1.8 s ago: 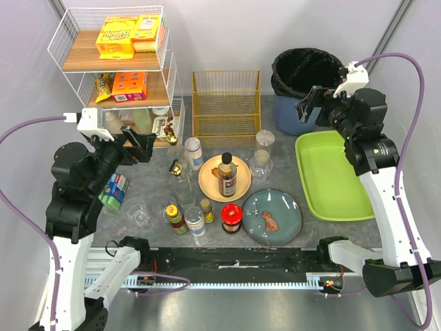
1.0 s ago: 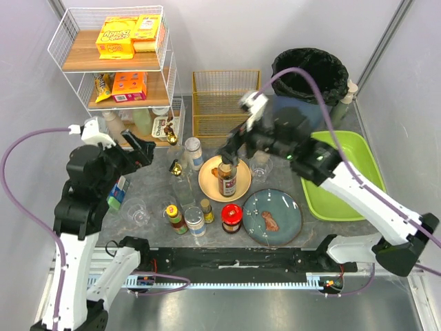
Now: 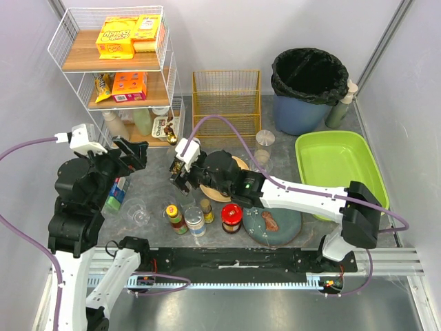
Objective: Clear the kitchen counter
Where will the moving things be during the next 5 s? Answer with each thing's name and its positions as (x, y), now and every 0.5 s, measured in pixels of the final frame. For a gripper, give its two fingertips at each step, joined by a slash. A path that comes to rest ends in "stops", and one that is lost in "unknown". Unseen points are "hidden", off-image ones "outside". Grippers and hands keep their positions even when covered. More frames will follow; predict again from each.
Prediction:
clear glass bottle with gold spout: (183, 188) (183, 187) (184, 187) (182, 165) (203, 127) (232, 83) (242, 62) (241, 57) (243, 73) (243, 91) (244, 90)
robot's left gripper: (121, 148)/(145, 141) (120, 147)/(145, 140) (119, 147)/(143, 140) (116, 148)/(141, 139) (118, 147)/(143, 139) (127, 139)/(152, 134) (132, 125)/(157, 121) (138, 118)/(162, 114) (140, 115)/(164, 113) stops
robot's right gripper: (170, 178)/(183, 157) (170, 173)/(179, 162) (172, 171)/(178, 163) (167, 150)/(174, 140) (184, 98)/(195, 87) (224, 41)/(235, 34) (242, 28)/(252, 24) (235, 23)/(244, 18) (235, 41)/(243, 35) (237, 68)/(244, 63) (238, 67)/(246, 63)

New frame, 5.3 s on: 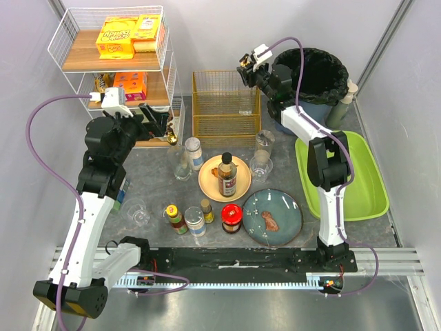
clear glass bottle with gold spout: (178, 159) (178, 159) (178, 159) (178, 159) (178, 159) (178, 159) (177, 154) (174, 141) (188, 112) (210, 77) (219, 65)
robot's left gripper: (144, 115)/(167, 113) (143, 115)/(166, 113) (135, 115)/(159, 109) (106, 120)/(132, 108) (104, 126)/(130, 114) (105, 126)/(131, 115) (106, 126)/(132, 115) (105, 128)/(131, 116) (105, 129)/(131, 117) stops
robot's right gripper: (239, 67)/(247, 62) (241, 47)/(263, 35) (203, 93)/(215, 69) (172, 151)/(177, 127) (166, 158)/(173, 138) (167, 147)/(170, 139) (166, 145)/(170, 137) (161, 127)/(165, 119) (175, 83)/(183, 75) (204, 30)/(214, 27) (212, 31)/(221, 29)

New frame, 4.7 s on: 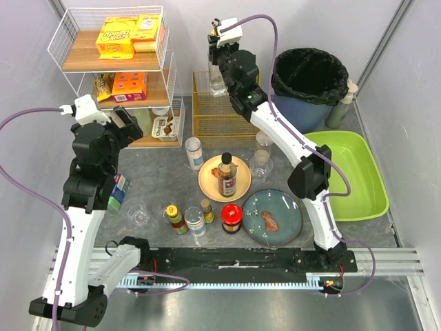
clear glass bottle with gold spout: (216, 66) (221, 64) (226, 63) (230, 61) (231, 62) (231, 68) (227, 82) (227, 90) stops
robot's left gripper: (107, 129)/(133, 118) (108, 131)/(134, 120) (110, 132)/(135, 121) (110, 132)/(136, 122) (110, 132)/(136, 122) (112, 133)/(138, 123) (113, 135)/(138, 125) (113, 135)/(138, 125) (113, 135)/(139, 125) (117, 134)/(143, 125) (154, 128)/(175, 127)
robot's right gripper: (209, 35)/(218, 32) (218, 23)/(227, 21) (223, 25)/(232, 25) (234, 23)/(244, 24) (236, 21)/(246, 23) (232, 31)/(241, 32) (220, 55)/(229, 53) (222, 62)/(230, 61) (226, 65)/(234, 65) (214, 51)/(237, 48) (223, 41)/(251, 36)

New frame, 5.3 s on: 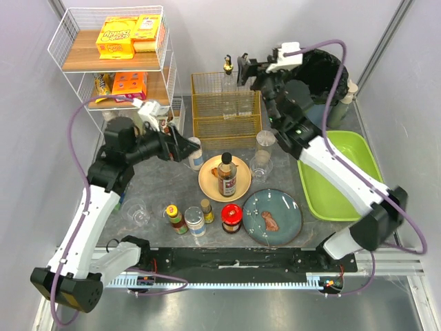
black-capped sauce bottle with red label: (227, 177) (227, 177) (227, 177) (227, 177) (228, 169) (226, 132) (223, 86) (212, 71) (205, 60) (205, 63) (205, 68)
robot's left gripper: (183, 142)/(199, 146) (208, 159)/(225, 169) (217, 157)/(234, 169) (224, 157)/(234, 166) (225, 153)/(231, 158) (223, 114)/(230, 118) (217, 57)/(226, 58) (200, 47)/(209, 46) (197, 42)/(206, 41) (196, 45)/(205, 44) (197, 50)/(205, 49)
robot's right gripper: (239, 58)/(267, 54) (253, 102)/(279, 100) (254, 116)/(280, 113) (265, 111)/(293, 106) (273, 105)/(303, 100) (276, 101)/(307, 96) (274, 96)/(305, 90) (271, 97)/(302, 90) (270, 102)/(300, 95) stops

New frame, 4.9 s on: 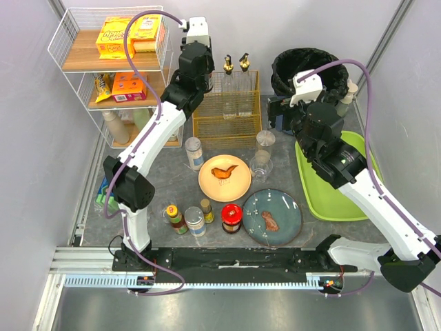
black-capped sauce bottle with red label: (205, 68) (207, 71) (210, 80) (213, 89) (213, 93) stops
robot's left gripper: (197, 50)/(205, 50) (198, 53)/(206, 52) (201, 59)/(209, 58) (210, 76)/(217, 76) (204, 77)/(221, 77) (195, 55)/(219, 55) (172, 112)/(196, 115) (168, 132)/(191, 134) (169, 149)/(189, 152) (171, 146)/(192, 149) (175, 143)/(196, 146)
robot's right gripper: (269, 104)/(299, 97) (268, 108)/(297, 101) (265, 114)/(293, 107) (261, 122)/(287, 115) (260, 123)/(286, 117) (256, 126)/(282, 122) (258, 134)/(282, 130) (251, 140)/(274, 135) (254, 145)/(274, 141) stops

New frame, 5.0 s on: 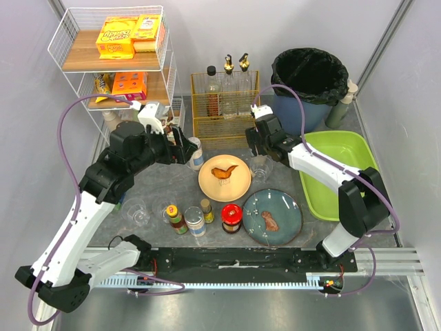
clear spice jar with silver lid: (260, 149) (260, 149) (258, 131) (254, 124) (246, 108) (243, 96) (244, 104) (244, 113) (244, 114) hidden (244, 114)
robot's left gripper: (175, 144)/(196, 146) (178, 146)/(198, 149) (172, 141)/(194, 144) (170, 140)/(192, 143) (172, 137)/(194, 140) (172, 138)/(194, 140) (171, 140)/(193, 142) (172, 141)/(193, 143) (171, 142)/(193, 144) (159, 152)/(181, 153) (154, 150)/(176, 151)
robot's right gripper: (254, 148)/(272, 142) (255, 147)/(271, 142) (253, 124)/(271, 118) (249, 116)/(267, 109) (241, 97)/(258, 92) (238, 88)/(256, 84) (240, 99)/(256, 95) (239, 109)/(254, 105) (235, 103)/(258, 97) (207, 127)/(227, 113) (190, 162)/(207, 147)

